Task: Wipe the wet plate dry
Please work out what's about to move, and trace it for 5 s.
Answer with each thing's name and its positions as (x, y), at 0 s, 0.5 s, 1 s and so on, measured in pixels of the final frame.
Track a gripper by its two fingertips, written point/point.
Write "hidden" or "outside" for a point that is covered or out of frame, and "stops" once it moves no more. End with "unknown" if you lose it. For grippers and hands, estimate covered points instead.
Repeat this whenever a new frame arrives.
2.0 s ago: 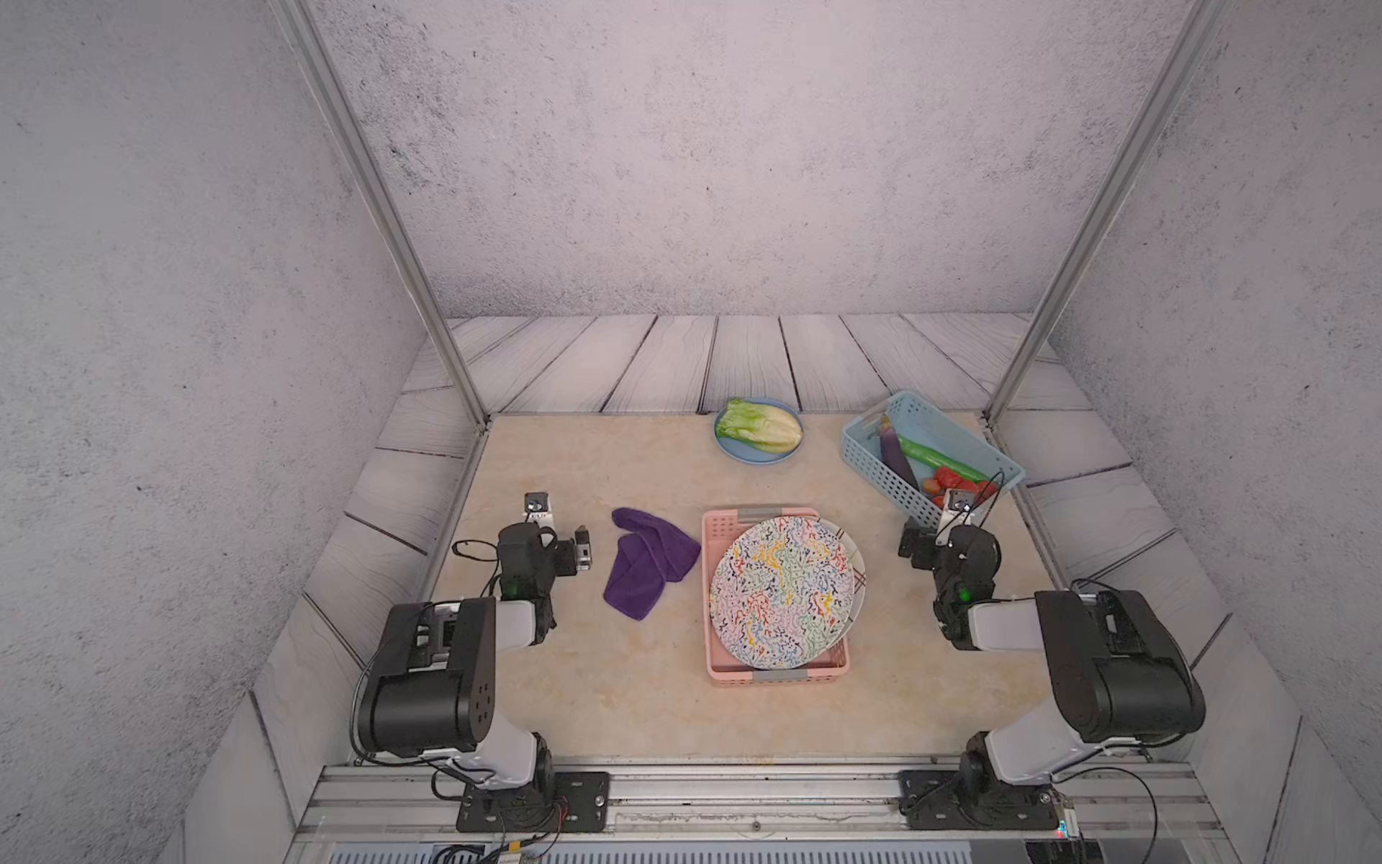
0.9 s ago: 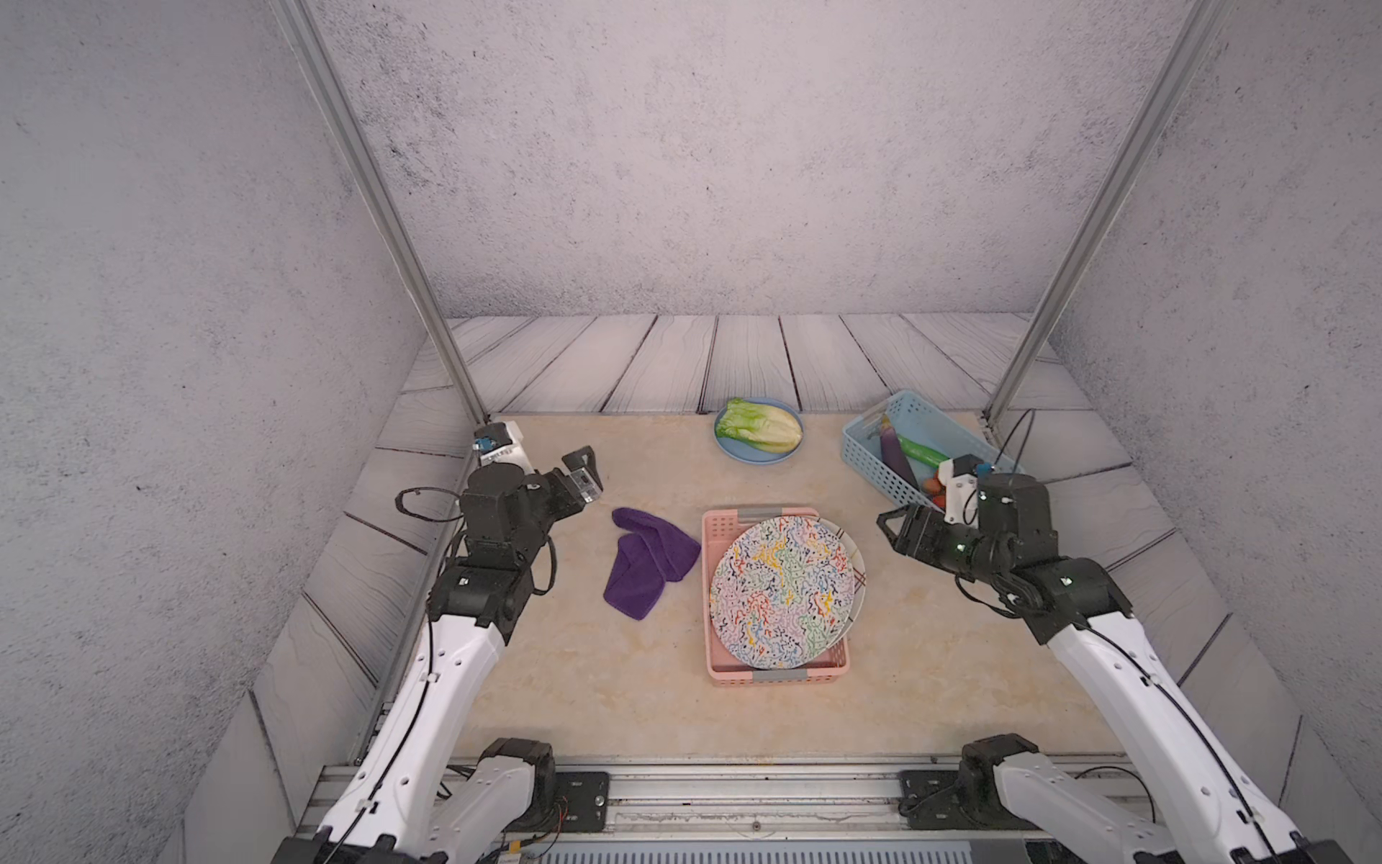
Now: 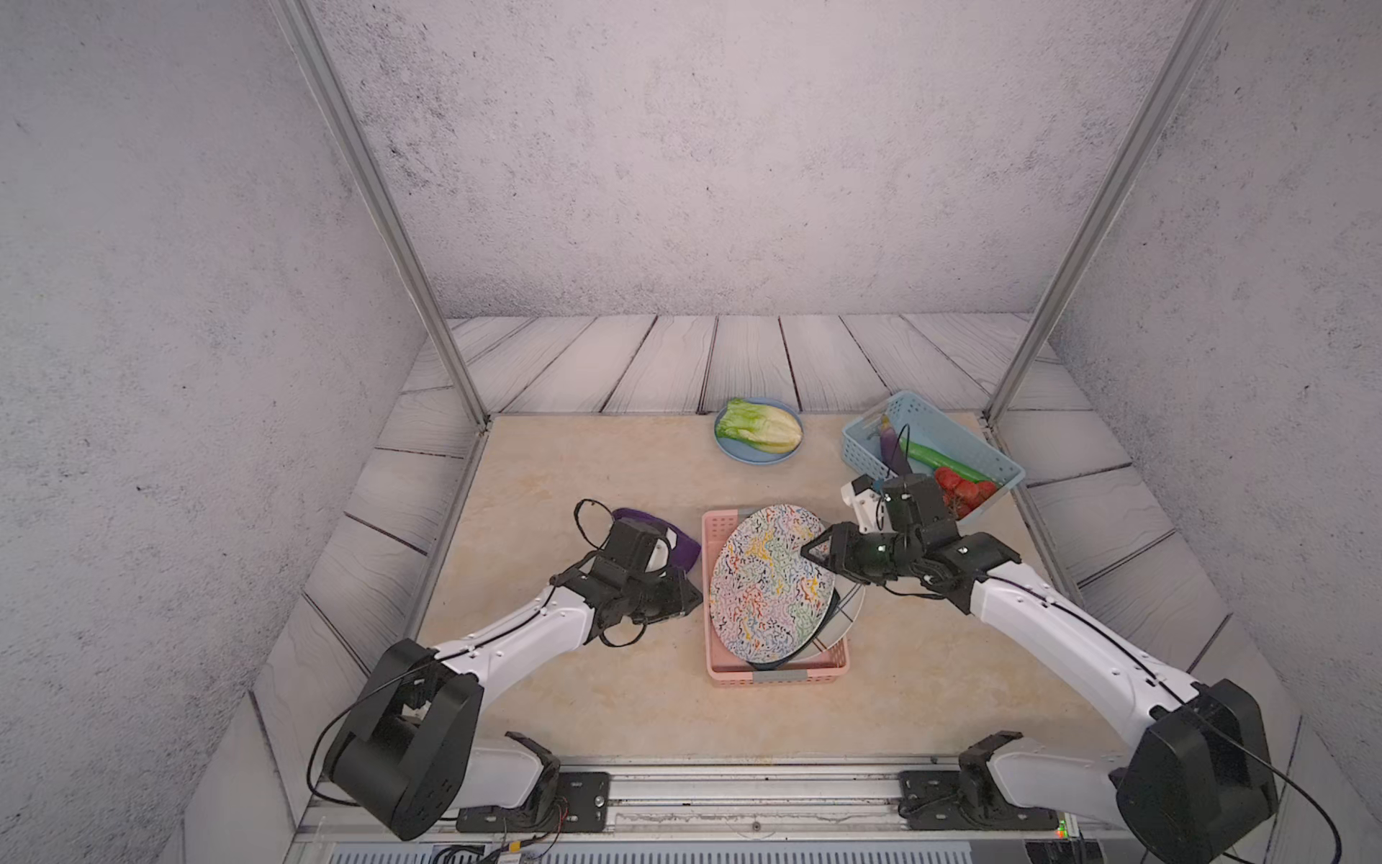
round plate with colorful squiggles: (771, 583) (771, 577) (812, 544) (814, 551) (769, 512) (790, 499) (790, 514) (747, 538) (749, 555) (773, 509) (814, 437)
purple cloth: (648, 559) (645, 562) (643, 562) (630, 562) (710, 527) (739, 529) (721, 525) (719, 495) (771, 508) (732, 510) (671, 476)
robot's left gripper: (696, 600)/(702, 598) (634, 553)/(658, 548) (636, 548)/(674, 541) (636, 540)/(638, 539) (715, 528)/(718, 528) (752, 528)/(755, 528) (730, 524)/(733, 524) (738, 493)/(741, 493) (785, 513)/(788, 515) (765, 506)/(768, 508) (668, 469)/(670, 468)
robot's right gripper: (802, 552)/(817, 560) (803, 569)/(806, 570) (840, 550)/(843, 551) (841, 555)/(844, 556) (799, 518)/(801, 519) (811, 508)/(813, 509) (817, 525)/(819, 527) (783, 543)/(784, 544) (785, 552)/(786, 553) (786, 532)/(788, 533) (846, 462)/(847, 463)

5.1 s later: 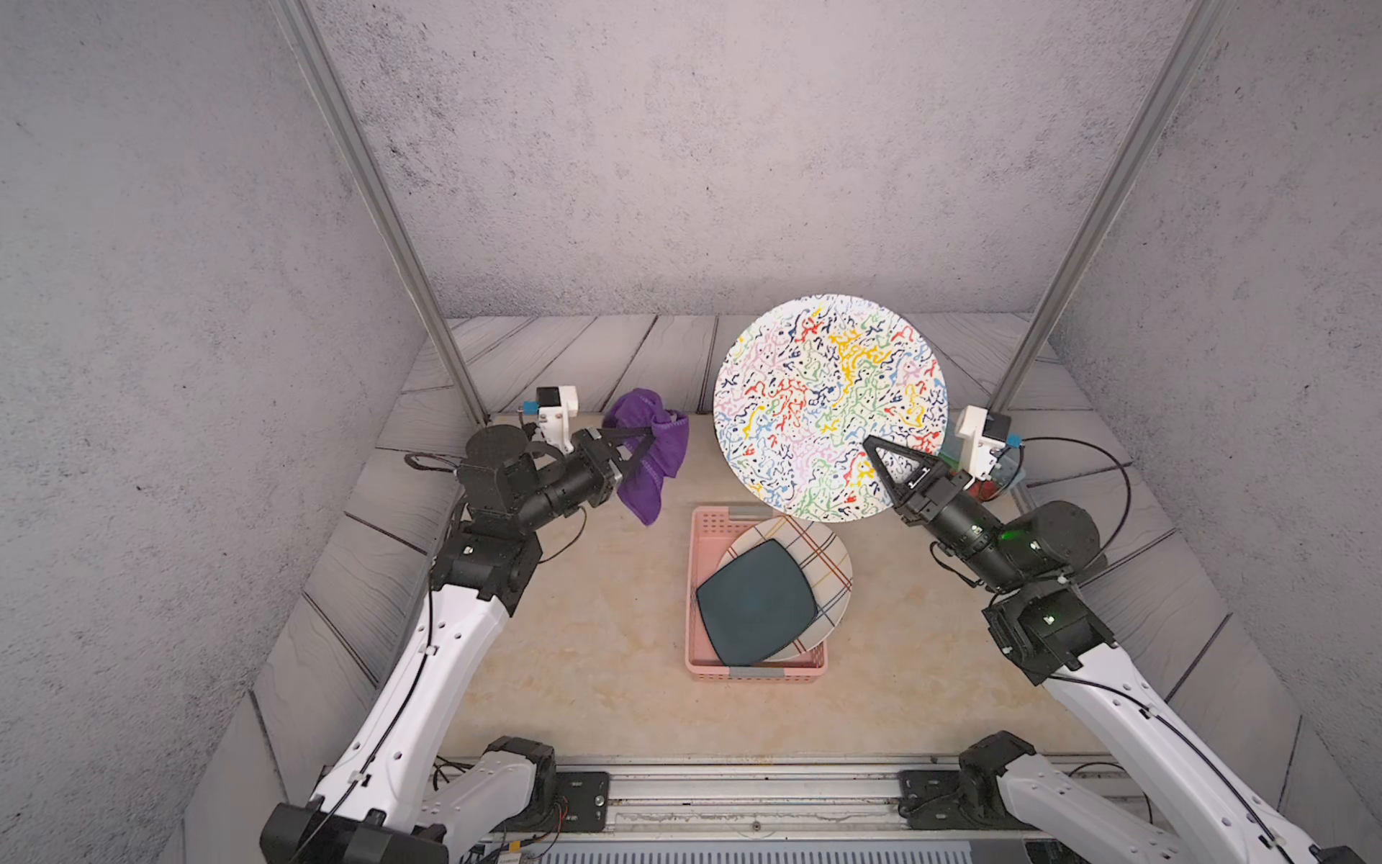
round plate with colorful squiggles: (831, 408) (786, 413) (782, 346) (778, 333) (803, 350) (783, 404) (763, 439) (728, 478) (717, 494) (782, 395) (708, 380)
purple cloth: (646, 449) (687, 384) (749, 415) (773, 411) (705, 414) (707, 449) (707, 460) (699, 440) (715, 436) (628, 406) hidden
robot's left gripper: (655, 437)/(656, 435) (697, 369)/(695, 366) (753, 384)/(751, 381) (780, 359)/(777, 357) (709, 407)/(709, 405) (734, 460)/(737, 461) (696, 448)/(699, 448) (753, 449)/(756, 450) (729, 430)/(733, 430) (633, 387)/(633, 385) (720, 368)/(718, 365)
robot's right gripper: (864, 442)/(864, 443) (827, 445)/(825, 445) (827, 385)/(825, 385) (817, 387)/(815, 388) (854, 374)/(853, 375) (814, 430)/(814, 432) (794, 452)/(795, 454) (757, 492)/(758, 493) (752, 500)/(753, 501) (824, 424)/(823, 425) (761, 409)/(759, 409)

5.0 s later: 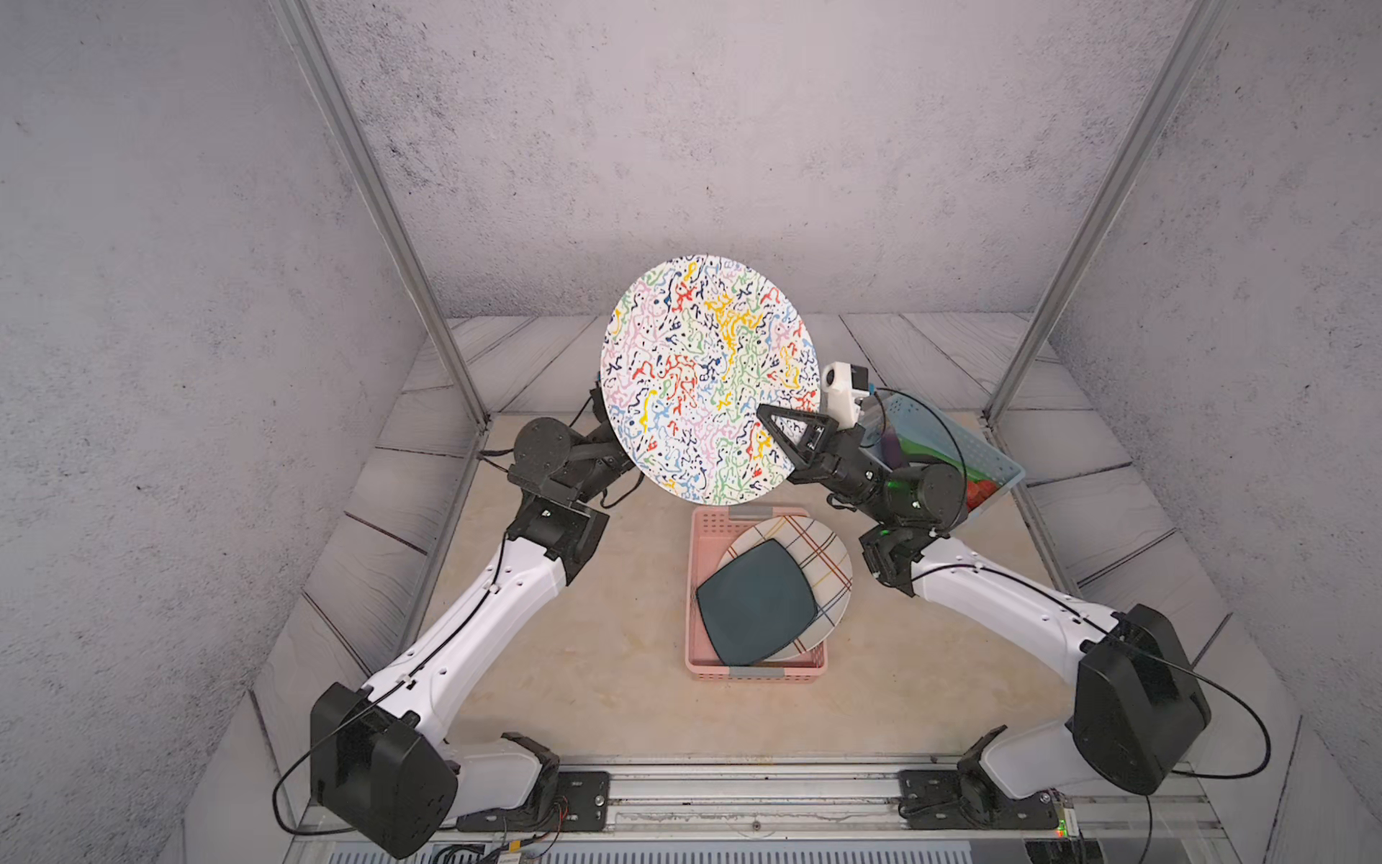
round plate with colorful squiggles: (708, 380) (743, 354) (700, 427) (656, 499) (581, 603) (572, 618) stops
dark teal square plate: (756, 603) (756, 603) (756, 603) (756, 603) (756, 603) (756, 603) (756, 603) (754, 602) (750, 600) (746, 599) (743, 557)
purple cloth: hidden (676, 372) (653, 405) (630, 438) (628, 467) (626, 473) (614, 488) (611, 525) (634, 568) (656, 611) (678, 568)
robot's left gripper: (720, 368)/(718, 365) (698, 331)/(695, 329) (694, 383)/(692, 380) (641, 425)/(643, 424) (637, 456)/(639, 455) (635, 460)/(637, 459) (617, 466)/(620, 466) (624, 543)/(627, 542) (667, 606)/(670, 606) (683, 612)/(685, 612) (684, 540)/(687, 540)
robot's right gripper: (761, 409)/(759, 409) (784, 393)/(782, 394) (842, 348)/(840, 350) (693, 493)/(694, 495) (606, 586)/(609, 586) (617, 605)/(639, 604) (613, 532)/(643, 531) (778, 533)/(805, 533) (784, 590)/(810, 592) (764, 597)/(775, 602) (768, 561)/(772, 562)

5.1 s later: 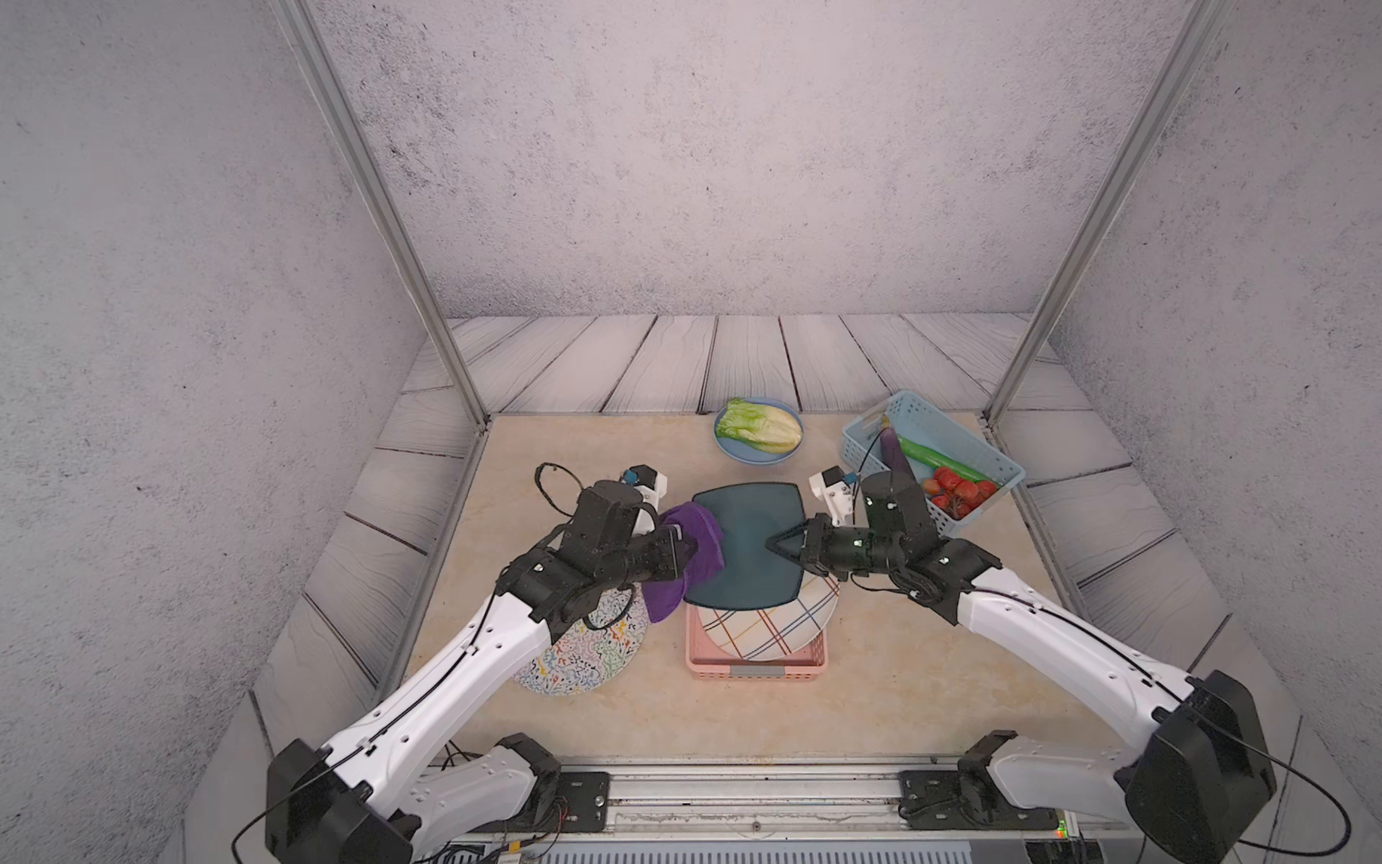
dark teal square plate: (743, 546) (742, 537) (732, 536) (745, 518) (764, 497) (803, 453) (818, 413) (777, 414) (776, 389) (774, 374) (767, 399)
purple cloth: (682, 555) (690, 531) (684, 501) (708, 506) (741, 521) (733, 495) (696, 415) (707, 382) (727, 404) (740, 426) (726, 448)
robot's left gripper: (693, 547)/(696, 546) (771, 549)/(774, 549) (709, 512)/(712, 511) (762, 497)/(765, 497) (711, 477)/(714, 477) (745, 513)/(748, 513) (699, 387)/(698, 384) (698, 339)/(695, 336) (746, 372)/(743, 369) (778, 396)/(776, 393) (768, 402)/(766, 399)
robot's right gripper: (769, 544)/(772, 546) (776, 521)/(778, 524) (769, 527)/(771, 530) (756, 539)/(758, 541) (779, 500)/(781, 502) (807, 480)/(808, 484) (854, 418)/(852, 421) (794, 431)/(791, 433) (782, 404)/(778, 405) (827, 375)/(823, 377) (792, 384)/(789, 386)

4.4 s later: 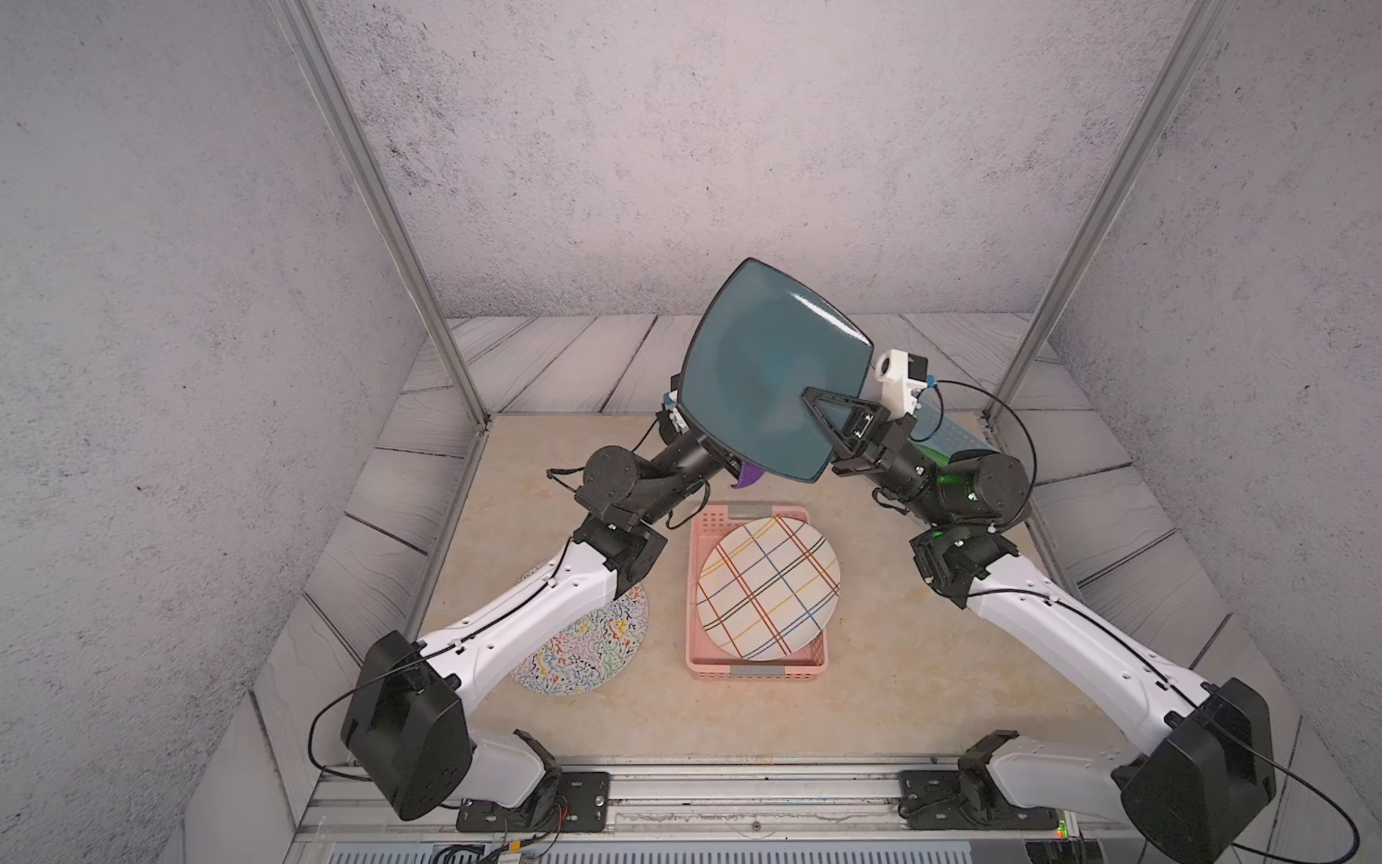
dark teal square plate: (775, 369) (769, 394) (762, 419) (749, 449) (726, 486) (754, 457) (767, 445) (773, 385) (769, 356) (790, 324) (771, 407)
purple cloth: (743, 421) (729, 444) (715, 466) (699, 472) (680, 454) (726, 492) (666, 446) (686, 387) (731, 411) (758, 434) (666, 440)
robot's left gripper: (783, 389)/(781, 386) (754, 383)/(752, 380) (724, 467)/(725, 466) (700, 462)/(704, 462) (694, 444)/(698, 444) (751, 492)/(754, 493) (658, 426)/(660, 425) (699, 364)/(697, 361) (707, 361)/(705, 358) (755, 396)/(754, 393) (695, 435)/(698, 435)
robot's right gripper: (807, 391)/(803, 393) (792, 397)/(788, 399) (813, 393)/(813, 397) (773, 465)/(775, 466) (752, 491)/(754, 492) (772, 471)/(773, 473) (815, 453)/(814, 456) (780, 417)/(777, 419) (803, 383)/(800, 385) (821, 353)/(817, 354) (790, 423)/(791, 426)

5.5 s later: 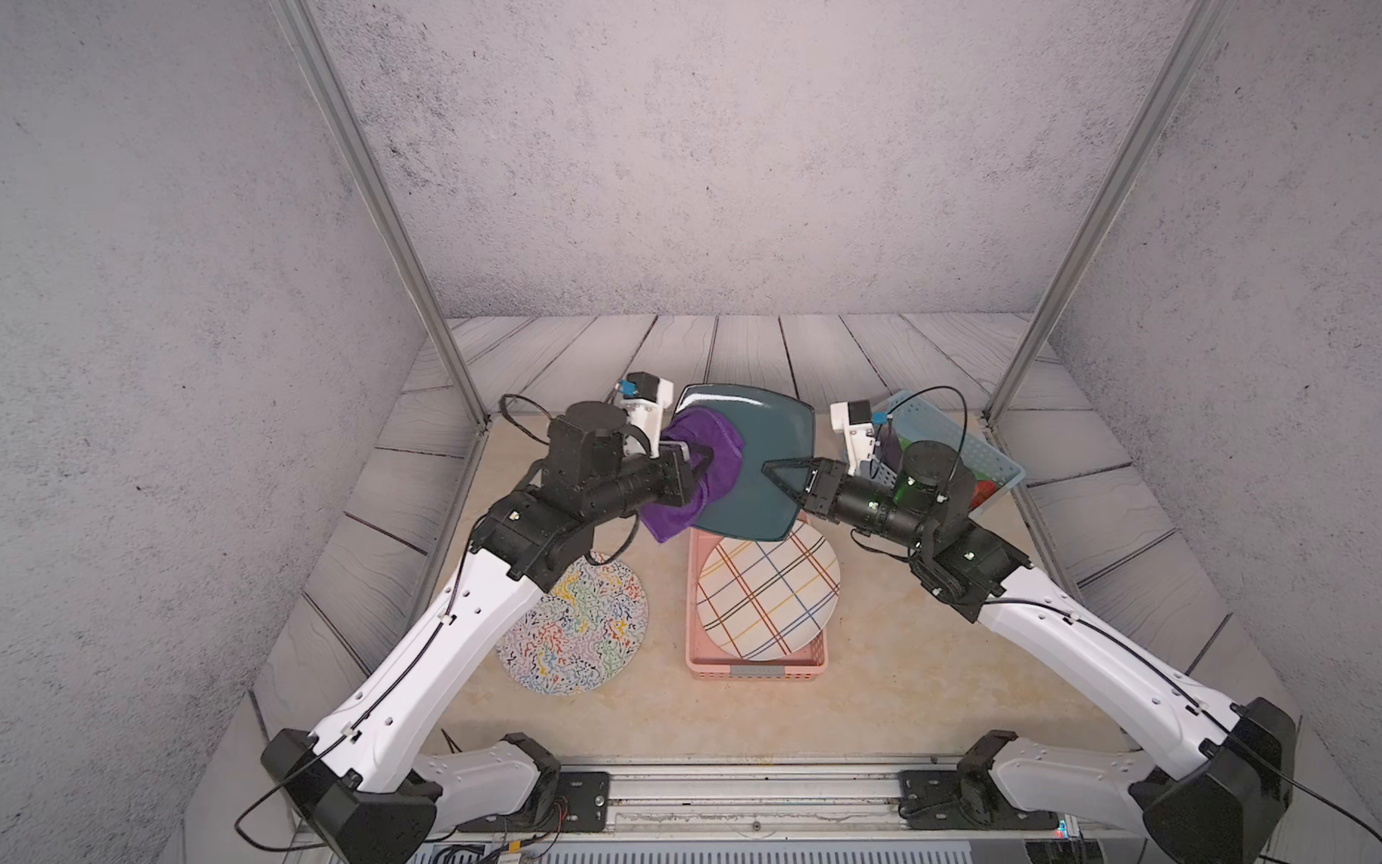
dark teal square plate: (741, 460) (749, 426) (756, 391) (764, 356) (689, 453) (613, 549) (566, 605) (572, 613) stops
purple cloth: (691, 469) (694, 447) (697, 426) (700, 404) (641, 444) (583, 484) (570, 495) (570, 499) (568, 501) (607, 555) (639, 598)
robot's left gripper: (707, 454)/(710, 455) (706, 454)/(708, 454) (667, 375)/(666, 372) (698, 371)/(696, 368) (604, 385)/(605, 383) (597, 467)/(600, 467) (587, 480)/(590, 480) (587, 485)/(590, 484) (584, 489)/(587, 488) (615, 553)/(618, 552) (665, 589)/(668, 588)
robot's right gripper: (762, 468)/(764, 470) (765, 479)/(767, 481) (789, 421)/(786, 423) (790, 382)/(786, 384) (802, 444)/(802, 447) (637, 541)/(641, 542) (583, 591)/(587, 592) (593, 606)/(614, 607) (601, 571)/(628, 569) (836, 519)/(860, 531) (816, 554)/(828, 562)

